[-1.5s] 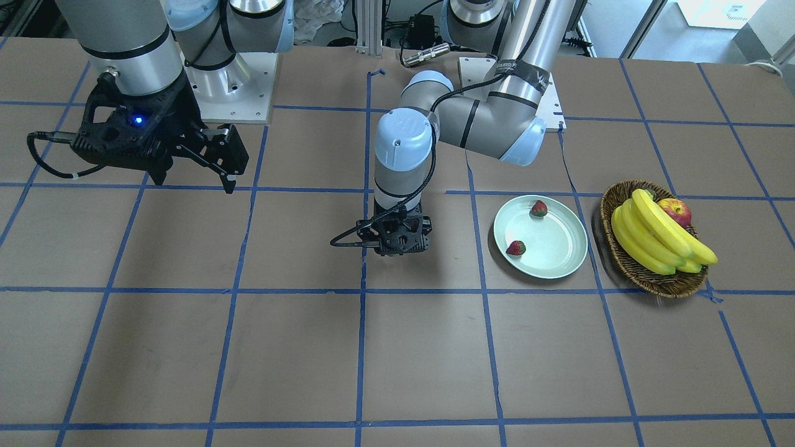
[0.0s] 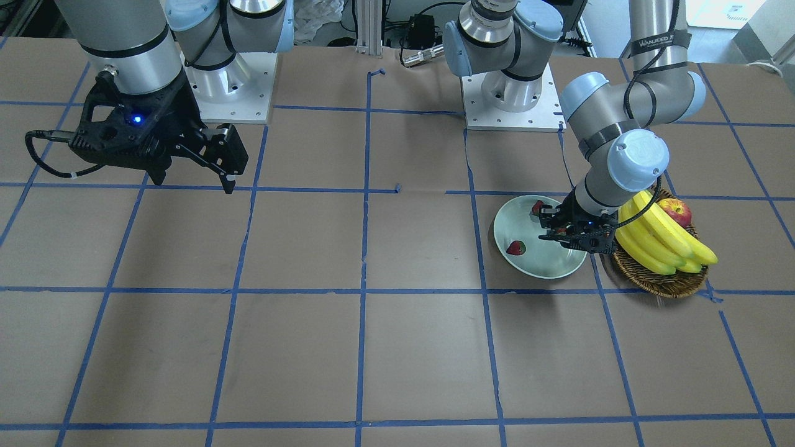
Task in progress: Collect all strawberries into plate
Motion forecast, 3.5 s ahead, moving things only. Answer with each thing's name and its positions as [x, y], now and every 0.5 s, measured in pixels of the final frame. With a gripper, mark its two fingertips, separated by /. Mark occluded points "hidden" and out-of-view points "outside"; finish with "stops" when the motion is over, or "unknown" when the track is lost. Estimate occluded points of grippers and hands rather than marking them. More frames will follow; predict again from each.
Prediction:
robot's left gripper: [566, 234]/[550, 231] [583, 238]/[541, 235] [570, 238]/[518, 238] [549, 195]/[489, 196] [567, 175]/[506, 177] [567, 174]/[506, 176] [556, 178]/[495, 178] [556, 178]/[496, 178]
robot's right gripper: [227, 188]/[163, 180] [227, 188]/[162, 180] [227, 188]/[163, 180] [227, 188]/[163, 180] [228, 188]/[163, 180] [226, 184]/[162, 176] [227, 171]/[162, 163] [224, 174]/[158, 166]

